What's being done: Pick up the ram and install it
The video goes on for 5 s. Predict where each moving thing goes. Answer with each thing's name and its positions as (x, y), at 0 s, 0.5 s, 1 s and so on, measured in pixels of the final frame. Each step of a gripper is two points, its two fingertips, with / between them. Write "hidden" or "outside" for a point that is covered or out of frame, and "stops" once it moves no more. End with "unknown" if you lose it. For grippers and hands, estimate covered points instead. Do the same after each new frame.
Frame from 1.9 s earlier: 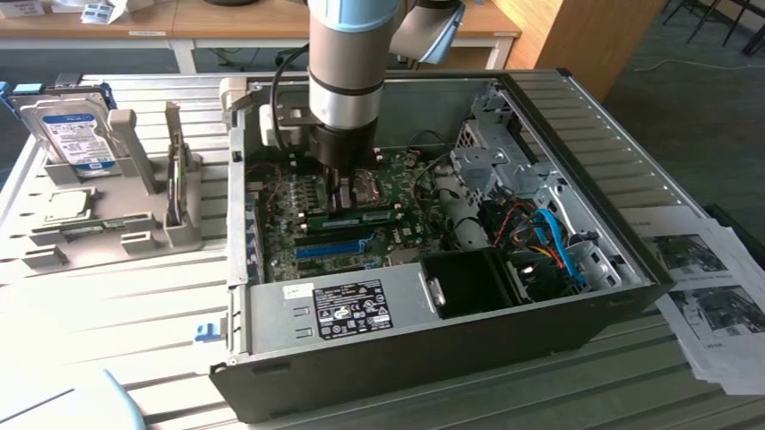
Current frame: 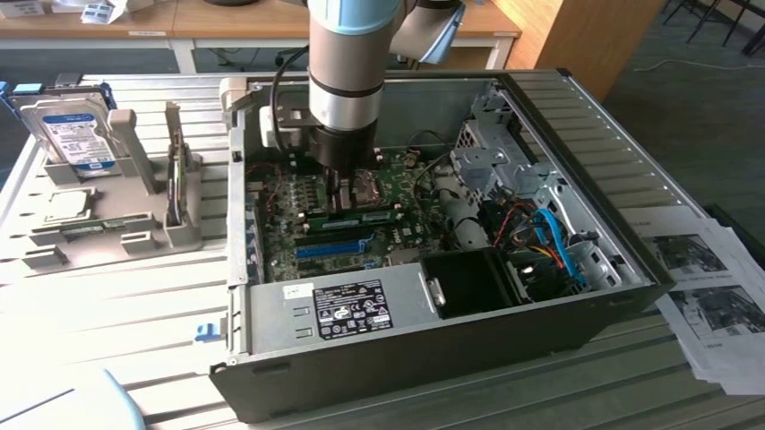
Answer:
black robot gripper: (336, 219)/(336, 215) (336, 219)/(336, 215) (336, 218)/(336, 215) (336, 216)/(336, 212) (336, 213)/(336, 210) (337, 210)/(337, 207) (337, 207)/(337, 204) (338, 204)/(338, 201) (338, 201)/(338, 197) (339, 197)/(339, 193) (339, 192)/(339, 189)

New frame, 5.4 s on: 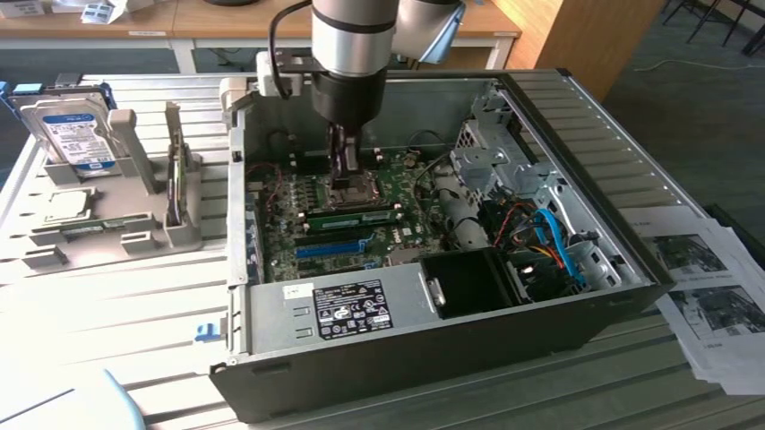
black robot gripper: (339, 189)/(339, 185) (340, 184)/(340, 181) (341, 181)/(341, 177) (341, 177)/(341, 173) (341, 173)/(341, 169) (342, 169)/(342, 166) (343, 166)/(343, 162) (348, 165)/(348, 161) (352, 163)/(352, 160) (357, 162)/(357, 158) (362, 161)/(362, 158)

